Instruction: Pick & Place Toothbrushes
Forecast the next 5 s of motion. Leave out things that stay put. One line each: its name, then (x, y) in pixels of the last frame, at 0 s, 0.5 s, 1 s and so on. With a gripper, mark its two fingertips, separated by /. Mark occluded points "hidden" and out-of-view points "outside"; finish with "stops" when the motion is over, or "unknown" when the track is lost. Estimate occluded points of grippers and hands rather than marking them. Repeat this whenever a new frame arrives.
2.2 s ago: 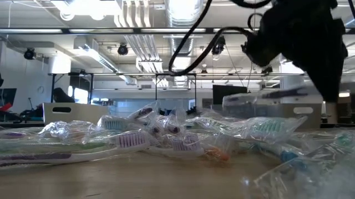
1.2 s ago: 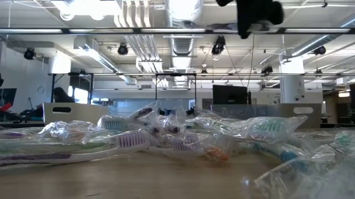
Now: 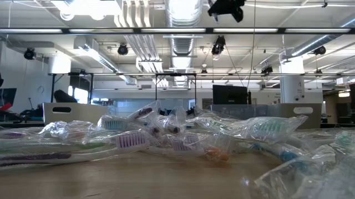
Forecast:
wrapped purple and white toothbrush: (212, 7) (240, 8) (243, 39) (240, 65) (236, 85) (234, 96) (233, 107) hidden hidden hidden hidden
robot's right gripper: (209, 14)/(209, 15) (238, 19)/(238, 20) (248, 52)/(248, 52) (249, 75)/(250, 75) (248, 92)/(249, 92) (248, 102)/(248, 102) (248, 111)/(248, 111) (252, 117)/(252, 117) (254, 123)/(254, 123) (254, 122)/(255, 122) (244, 93)/(246, 94)

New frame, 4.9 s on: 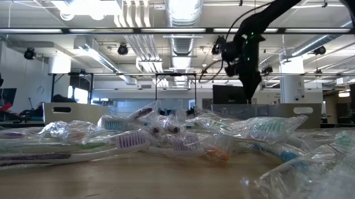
robot's right gripper: (247, 98)/(249, 99) (219, 50)/(220, 53) (202, 21)/(202, 22) (194, 4)/(194, 4) (184, 10)/(184, 10) (173, 14)/(173, 14) outside outside outside (237, 1)/(237, 1) (267, 12)/(267, 13)

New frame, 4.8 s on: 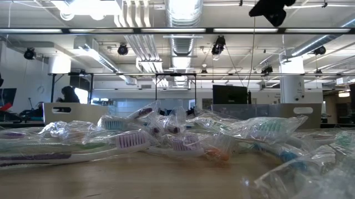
robot's left gripper: outside outside outside outside outside outside (87, 31)/(78, 19) (68, 62)/(55, 55) (85, 74)/(61, 73) (93, 91)/(74, 92) (80, 100)/(61, 99)
robot's right gripper: (250, 15)/(250, 16) (287, 23)/(287, 23) (296, 31)/(296, 31) stops

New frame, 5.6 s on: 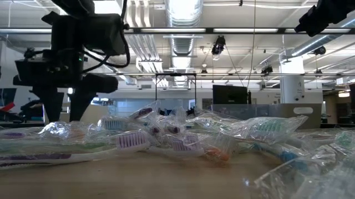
wrapped pale toothbrush: (60, 132) (60, 132) (56, 131) (68, 103) (132, 27) hidden hidden (135, 61) (132, 79) (131, 91) (130, 103)
robot's left gripper: (71, 129)/(53, 127) (66, 142)/(50, 140) (57, 141)/(54, 140) (49, 115)/(47, 115) (149, 19)/(148, 20) outside (135, 30)/(135, 30) (135, 68)/(135, 68) (134, 81)/(134, 81) (130, 92)/(130, 92) (129, 106)/(130, 106)

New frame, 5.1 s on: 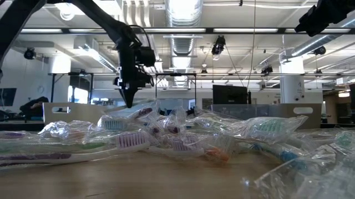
wrapped pale toothbrush: (129, 106) (128, 112) (128, 118) hidden hidden hidden hidden hidden hidden hidden hidden
robot's left gripper: (129, 108)/(129, 108) (128, 115)/(128, 116) (127, 126)/(127, 126) (128, 120)/(129, 121) (124, 101)/(125, 101) (135, 74)/(137, 71) (151, 38)/(153, 33) (145, 30)/(147, 25) (116, 62)/(105, 59) (105, 96)/(92, 96) (106, 92)/(90, 94)

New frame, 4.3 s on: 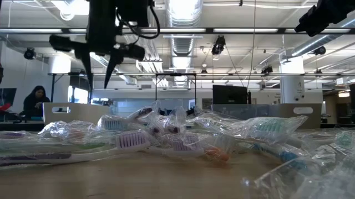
wrapped blue and white toothbrush: (100, 134) (100, 134) (100, 134) (100, 134) (100, 134) (101, 134) (103, 134) (114, 104) (128, 66) (141, 28) (178, 10)
robot's left gripper: (104, 89)/(91, 89) (104, 91)/(89, 93) (109, 98)/(94, 101) (112, 117)/(97, 120) (116, 132)/(101, 134) (114, 141)/(101, 142) (112, 139)/(110, 139) (117, 113)/(115, 113) (93, 77)/(89, 77) (129, 9)/(125, 8) outside

